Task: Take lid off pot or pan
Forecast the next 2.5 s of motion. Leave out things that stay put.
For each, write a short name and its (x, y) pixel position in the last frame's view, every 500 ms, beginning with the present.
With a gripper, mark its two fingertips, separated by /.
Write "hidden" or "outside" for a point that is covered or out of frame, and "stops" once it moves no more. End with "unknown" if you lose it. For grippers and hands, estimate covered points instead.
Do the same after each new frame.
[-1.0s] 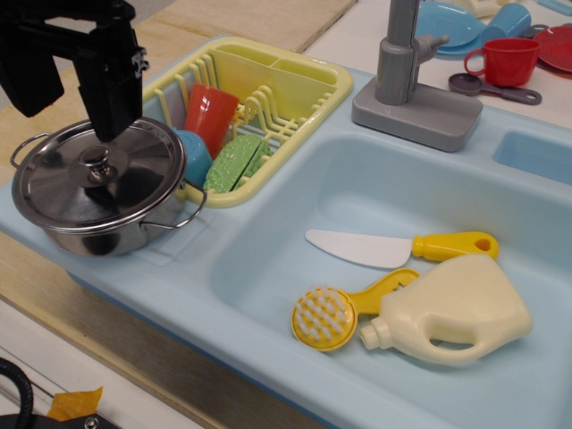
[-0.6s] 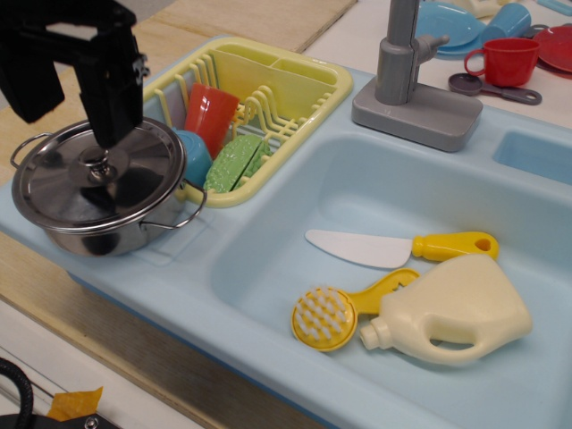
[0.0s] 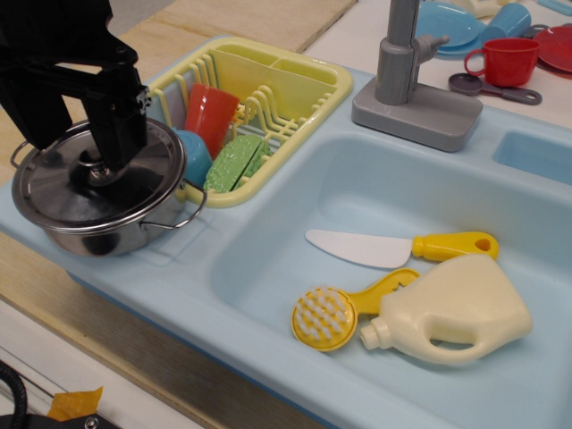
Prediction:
steel pot lid: (100, 172) (100, 172) (100, 172) (107, 157) (147, 75) (182, 65)
black robot gripper: (52, 140)/(120, 164) (59, 153)/(114, 170) (77, 172)/(103, 177) (88, 156)/(113, 160) (132, 77)/(157, 80) (168, 64)/(192, 68)

